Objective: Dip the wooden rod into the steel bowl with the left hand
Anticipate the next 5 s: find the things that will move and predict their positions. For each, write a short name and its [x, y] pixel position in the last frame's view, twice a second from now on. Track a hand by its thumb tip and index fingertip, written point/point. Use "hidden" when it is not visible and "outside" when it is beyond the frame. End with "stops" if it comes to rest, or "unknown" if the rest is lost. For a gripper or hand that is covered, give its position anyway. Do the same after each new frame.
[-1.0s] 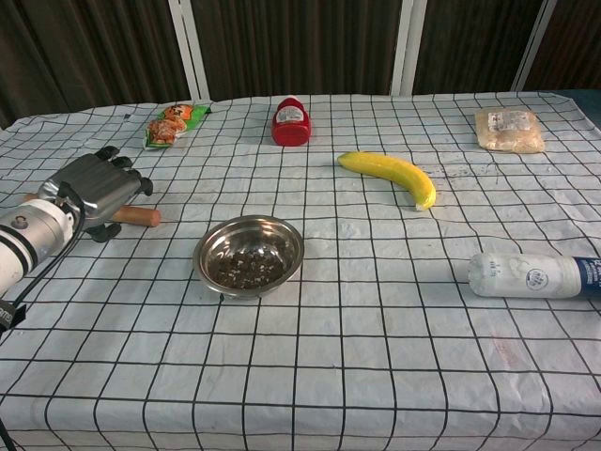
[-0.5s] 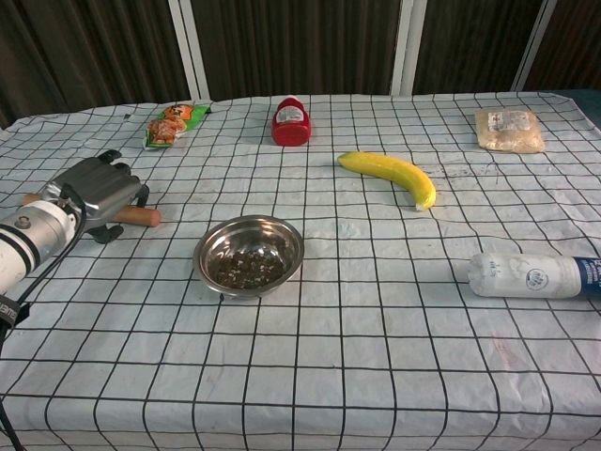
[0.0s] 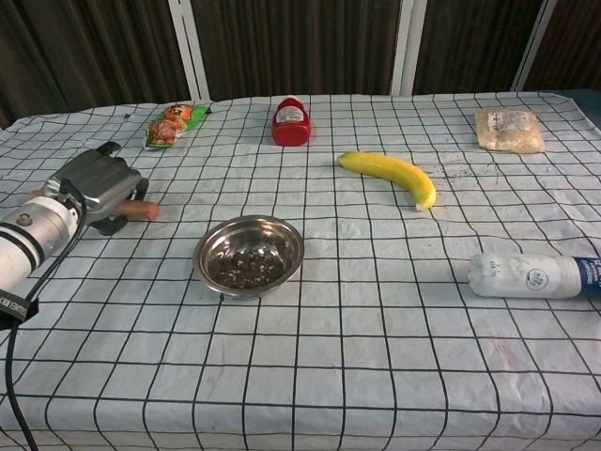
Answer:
wooden rod: [94, 204] [95, 188] [78, 143] [64, 148] [46, 179] [46, 170] [53, 156] [43, 155] [42, 153] [63, 103] [126, 102]
left robot hand: [125, 219]/[138, 199] [128, 187]/[131, 163] [89, 110]/[79, 83] [53, 109]/[43, 93] [19, 137]/[41, 116] [10, 116]/[35, 100] [33, 112]/[62, 101] [23, 98]/[50, 75] [49, 114]/[58, 105] [49, 44]/[63, 36] [116, 44]/[138, 30]

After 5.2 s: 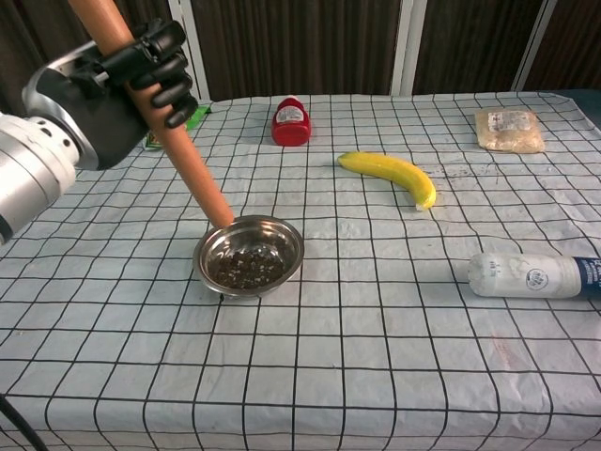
wooden rod: [155, 107] [208, 156] [225, 182] [220, 156] [232, 182] [172, 93] [91, 153] [87, 221] [91, 246] [91, 264] [90, 265]
left robot hand: [150, 51]/[175, 34] [220, 122]/[236, 105] [239, 162]/[254, 145] [233, 130]/[249, 113] [248, 167]/[262, 150] [184, 77]/[202, 54] [125, 176]/[143, 150] [149, 243]/[145, 200] [148, 250]/[162, 206] [134, 253]/[157, 190] outside

